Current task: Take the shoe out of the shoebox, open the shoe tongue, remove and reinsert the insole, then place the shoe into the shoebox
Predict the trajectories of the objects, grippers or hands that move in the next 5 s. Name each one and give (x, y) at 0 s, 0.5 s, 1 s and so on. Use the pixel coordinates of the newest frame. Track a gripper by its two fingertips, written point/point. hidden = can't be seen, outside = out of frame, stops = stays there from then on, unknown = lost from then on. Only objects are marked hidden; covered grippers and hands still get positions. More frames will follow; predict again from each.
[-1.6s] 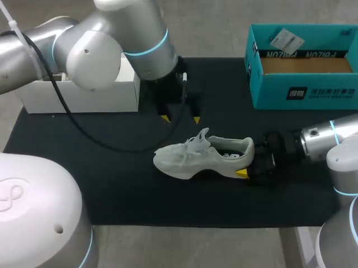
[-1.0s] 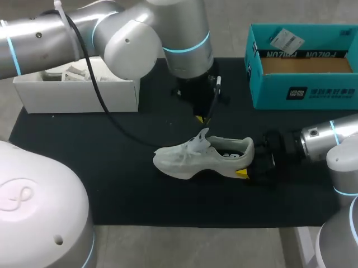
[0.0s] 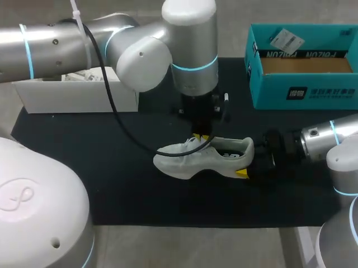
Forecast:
robot's left gripper: (202, 139)/(204, 139) (185, 140)/(185, 140) (169, 145)/(169, 145) (163, 153)/(164, 152) (157, 159)/(161, 156) (158, 142)/(175, 133) (159, 118)/(183, 115) (183, 98)/(201, 106) (193, 88)/(202, 103) (201, 89)/(201, 95) (201, 95)/(201, 95)

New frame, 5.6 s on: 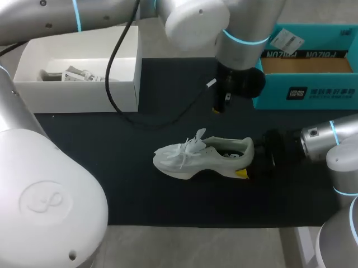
robot's left gripper: (217, 111)/(217, 111) (214, 114)/(214, 114) (215, 135)/(215, 135) (225, 150)/(225, 150) (221, 152)/(221, 152) (214, 162)/(214, 162) (212, 163)/(211, 169) (215, 161)/(214, 169) (216, 159)/(215, 166) (215, 162)/(215, 163) (213, 162)/(213, 163)

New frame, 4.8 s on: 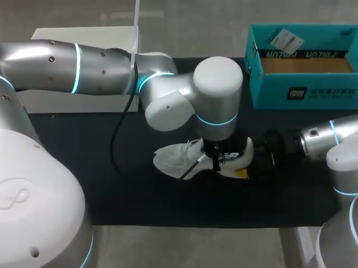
blue insole: (206, 159) (206, 155) (207, 149) (211, 142) (227, 133) (252, 101) (255, 94) (262, 86) (265, 88) (255, 108) (240, 131)
robot's left gripper: (214, 163)/(214, 163) (211, 157)/(211, 157) (210, 147)/(210, 147) (217, 138)/(217, 139) (231, 126)/(231, 126) (253, 94)/(253, 94) (254, 81)/(254, 81) (260, 69)/(260, 69) (261, 68)/(261, 68) (249, 95)/(249, 95) (230, 117)/(230, 117)

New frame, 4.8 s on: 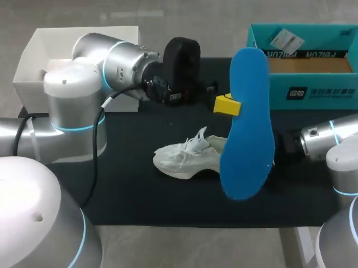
blue insole: (248, 125) (229, 140) (219, 147) (216, 149) stops
robot's left gripper: (240, 109)/(240, 109) (217, 126)/(217, 126) (211, 129)/(211, 129) (209, 131)/(209, 131) stops
robot's right gripper: (237, 174)/(235, 154) (237, 174)/(235, 154) (237, 174)/(235, 154) (237, 174)/(235, 154) (237, 174)/(235, 154) (240, 174)/(239, 152) (246, 170)/(247, 147) (256, 155)/(257, 130) (256, 144)/(257, 119) (244, 137)/(243, 112) (234, 143)/(233, 119)

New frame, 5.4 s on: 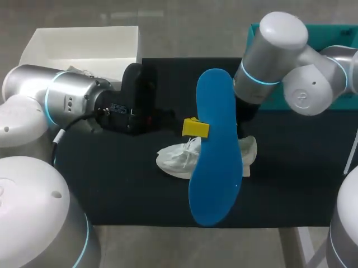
white sneaker: (206, 157) (206, 157) (206, 157) (206, 158) (206, 153) (205, 138) (206, 127) (210, 131) (212, 135) (213, 137) (213, 138)
robot's right gripper: (227, 145)/(225, 125) (222, 146)/(221, 135) (220, 149)/(220, 146) (220, 149)/(220, 148) (220, 149)/(221, 148) (222, 131)/(222, 131) (219, 129)/(220, 129) (221, 138)/(222, 138) (225, 139)/(226, 139) (223, 139)/(224, 139) (219, 141)/(225, 142)

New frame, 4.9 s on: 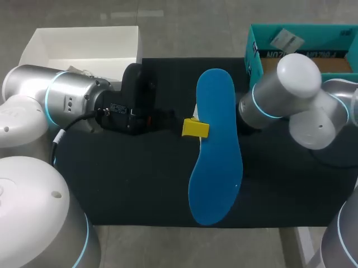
blue insole: (216, 149) (216, 149) (216, 149) (216, 149) (216, 149) (216, 149) (216, 149) (216, 149) (216, 149) (211, 133) (209, 114)
robot's left gripper: (208, 131)/(208, 131) (208, 131)/(208, 131) (208, 131)/(208, 131) (208, 131)/(208, 131) (208, 131)/(208, 131) (208, 131)/(208, 131) (208, 131)/(208, 131) (208, 131)/(208, 131) (208, 131)/(208, 131) (205, 127)/(205, 127) (202, 110)/(202, 110)
robot's right gripper: (222, 140)/(223, 140) (216, 136)/(235, 138) (220, 133)/(243, 136) (220, 133)/(243, 136) (219, 125)/(241, 128) (233, 102)/(251, 110) (258, 76)/(267, 91) (266, 71)/(269, 89) (264, 57)/(264, 84) (263, 57)/(262, 84) (266, 58)/(265, 85)

